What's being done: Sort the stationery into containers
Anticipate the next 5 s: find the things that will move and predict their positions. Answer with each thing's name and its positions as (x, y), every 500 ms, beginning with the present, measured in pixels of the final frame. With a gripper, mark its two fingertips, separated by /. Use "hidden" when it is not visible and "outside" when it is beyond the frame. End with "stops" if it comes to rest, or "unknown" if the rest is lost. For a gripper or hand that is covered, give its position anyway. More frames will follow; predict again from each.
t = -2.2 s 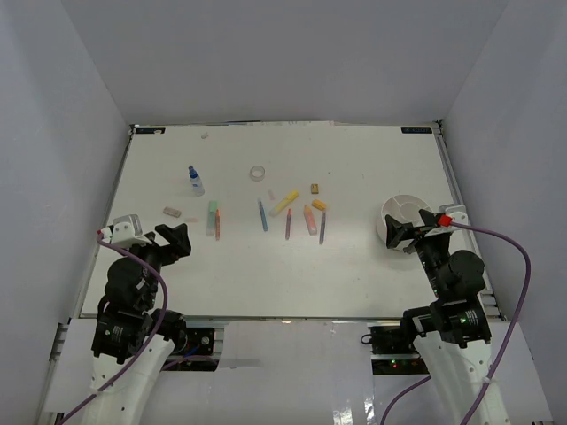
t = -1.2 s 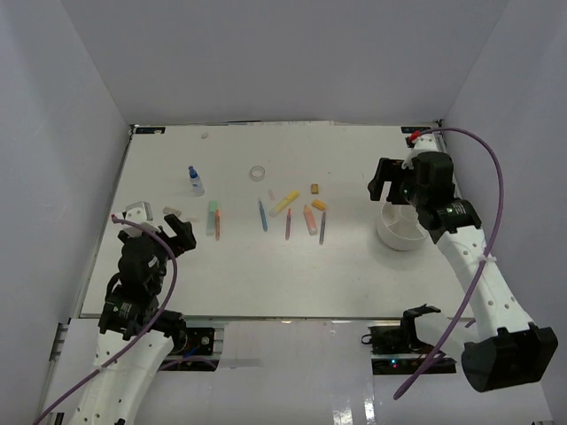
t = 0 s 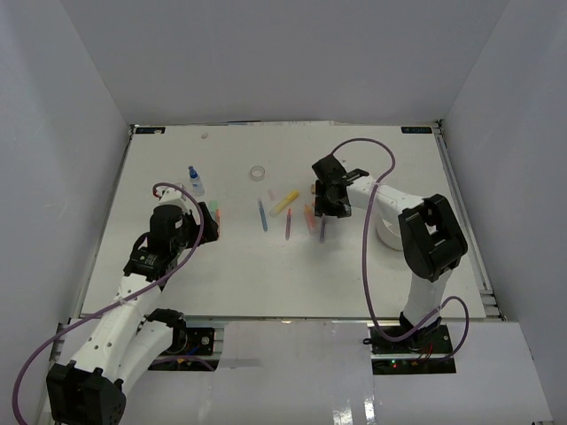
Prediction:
grey-purple pen: (322, 228) (323, 225) (328, 226) (336, 228) hidden hidden hidden (393, 205) (393, 205) hidden hidden
robot's left gripper: (188, 230)/(216, 224) (189, 229)/(216, 223) (189, 229)/(216, 223) (189, 229)/(217, 223) (189, 229)/(216, 223) (189, 229)/(216, 223) (189, 229)/(216, 223) (193, 232)/(220, 225) (232, 213)/(259, 206) (249, 226)/(274, 222) (254, 226)/(270, 223)
robot's right gripper: (321, 215)/(338, 216) (321, 213)/(331, 214) (327, 215)/(329, 215) (351, 187)/(354, 188) (396, 180)/(399, 180) (397, 185)/(400, 186) (390, 190)/(401, 192) (366, 175)/(398, 174) (364, 194)/(393, 193) (362, 208)/(390, 207) (362, 210)/(390, 209)

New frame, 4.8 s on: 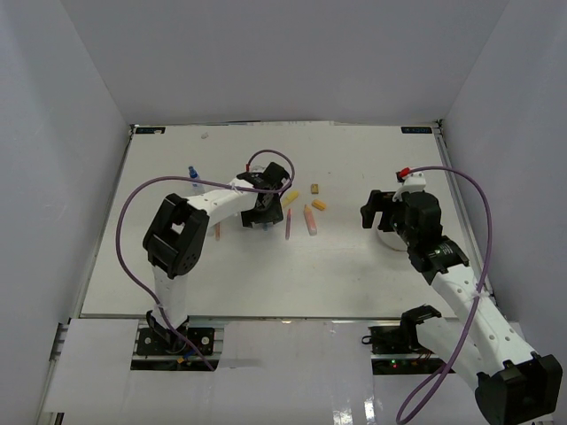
blue pen: (262, 215) hidden hidden (267, 197) (271, 199) (271, 202) (274, 202) (322, 203) (370, 203) (391, 207) (392, 207)
robot's left gripper: (252, 225)/(273, 222) (257, 226)/(267, 225) (258, 228)/(261, 228) (257, 217)/(260, 218) (264, 213)/(267, 215) (265, 214)/(267, 216) (265, 215)/(267, 217) (241, 203)/(266, 217) (220, 209)/(248, 212) (217, 212)/(245, 214) (216, 213)/(245, 214)
robot's right gripper: (362, 208)/(391, 207) (361, 210)/(390, 209) (357, 213)/(384, 210) (323, 202)/(346, 196) (277, 191)/(298, 183) (266, 196)/(281, 190) (270, 193)/(272, 192) (322, 177)/(325, 176) (389, 190)/(393, 191) (394, 199)/(398, 199) (386, 199)/(400, 201)

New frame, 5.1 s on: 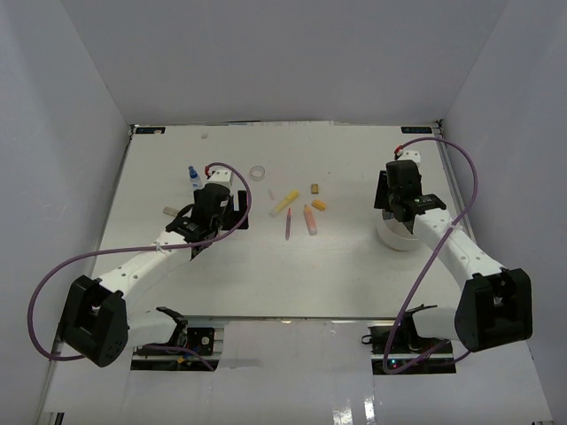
purple pen with pink tip: (288, 224) (288, 224) (288, 224) (288, 224) (288, 224) (288, 223) (291, 215) (297, 205) (302, 199) stops
robot's left gripper: (216, 213)/(244, 214) (216, 216)/(244, 216) (224, 228)/(251, 225) (260, 223)/(284, 221) (277, 221)/(294, 221) (282, 227)/(292, 228) (286, 229)/(289, 229) (285, 219)/(288, 220) (298, 211)/(300, 212) stops
robot's right gripper: (383, 199)/(402, 201) (381, 181)/(414, 185) (362, 195)/(392, 193) (357, 200)/(385, 197) (356, 203)/(385, 199) (356, 203)/(384, 199) (356, 205)/(384, 201) (346, 209)/(371, 202) (311, 198)/(327, 184) (294, 198)/(306, 187) (294, 194)/(297, 191)

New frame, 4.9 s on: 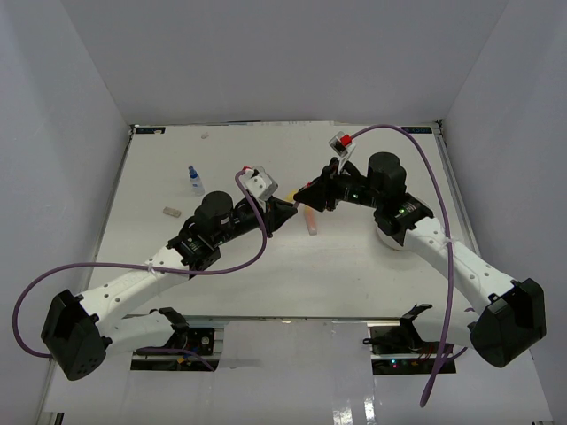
purple pen with pink tip: (299, 198) (298, 198) (297, 198) (296, 198) (295, 199) (292, 201) (256, 190) (224, 192) (218, 191) stops
robot's left gripper: (296, 207)/(297, 209) (293, 203)/(301, 214) (296, 207)/(302, 217) (299, 210)/(301, 214) (299, 211)/(301, 214) (297, 211)/(299, 214) (256, 199)/(259, 199) (227, 203)/(230, 203) stops
robot's right gripper: (294, 195)/(298, 190) (293, 193)/(294, 191) (289, 197)/(290, 195) (286, 200)/(287, 198) (286, 202)/(288, 198) (299, 197)/(312, 181) (310, 176)/(332, 164) (271, 187)/(292, 176) (264, 193)/(278, 186) (265, 197)/(275, 192) (266, 193)/(272, 190)

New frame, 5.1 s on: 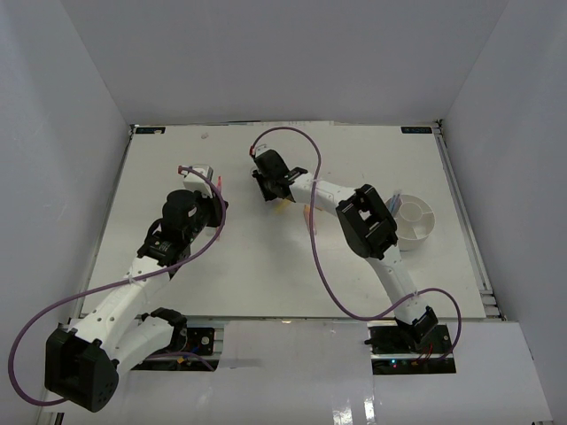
purple pen with pink tip: (219, 191) (230, 193) (251, 190) (259, 185) (258, 186) (258, 187) (258, 188) (259, 187) (260, 186) stops
clear pinkish pen cap: hidden hidden hidden (276, 141) (268, 149) (262, 155) (259, 159) (260, 160) (261, 160) (263, 161) (266, 164)
robot's left gripper: (223, 202)/(226, 202) (236, 205)/(239, 206) (259, 201)/(261, 204) (269, 195)/(271, 197) (268, 196)/(269, 198) (267, 195)/(269, 198) (267, 196)/(269, 199) (267, 197)/(268, 199) (268, 197)/(269, 200) (272, 191)/(274, 194) (277, 191)/(278, 194)
robot's right gripper: (266, 193)/(271, 190) (273, 183)/(275, 182) (282, 133)/(285, 131) (275, 140)/(278, 138) (268, 148)/(269, 146) (260, 156)/(262, 153) (258, 158)/(259, 156) (258, 161)/(259, 158) (259, 162)/(260, 160) (260, 161)/(261, 159) (267, 163)/(268, 161)

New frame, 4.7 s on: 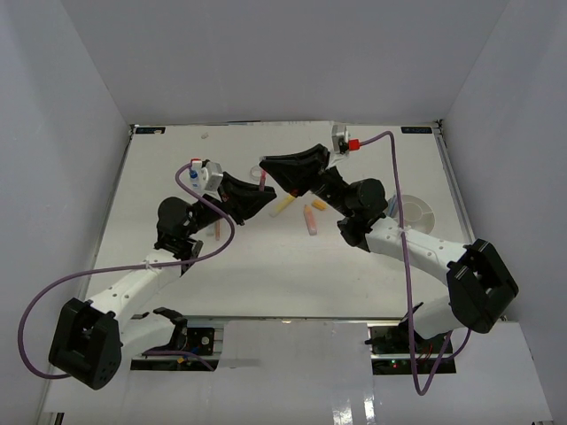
clear pinkish pen cap: (263, 161) (267, 165) (271, 169) (274, 172) (272, 171) (271, 168) (273, 169) hidden hidden hidden hidden
robot's right gripper: (261, 160)/(262, 158) (271, 168)/(272, 165) (272, 172)/(273, 170) (272, 172)/(273, 170) (270, 170)/(272, 168) (265, 186)/(274, 168) (273, 181)/(292, 158) (267, 164)/(289, 146) (264, 176)/(280, 163) (266, 175)/(273, 169) (268, 172)/(271, 170)

